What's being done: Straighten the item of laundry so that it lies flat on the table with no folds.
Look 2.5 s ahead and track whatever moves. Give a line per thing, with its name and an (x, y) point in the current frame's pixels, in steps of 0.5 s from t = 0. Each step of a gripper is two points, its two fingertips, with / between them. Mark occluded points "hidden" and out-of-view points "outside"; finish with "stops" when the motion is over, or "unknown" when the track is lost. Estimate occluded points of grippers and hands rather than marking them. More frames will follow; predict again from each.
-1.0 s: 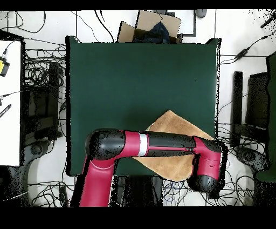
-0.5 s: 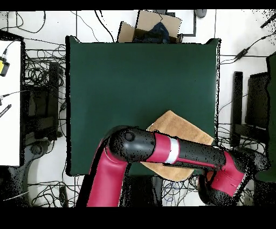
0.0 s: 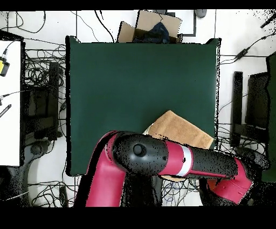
gripper: (211, 162)/(204, 157) (195, 157)/(191, 150) (185, 152)/(184, 145) (187, 161)/(188, 153) (186, 167)/(187, 159) (183, 167)/(186, 160)

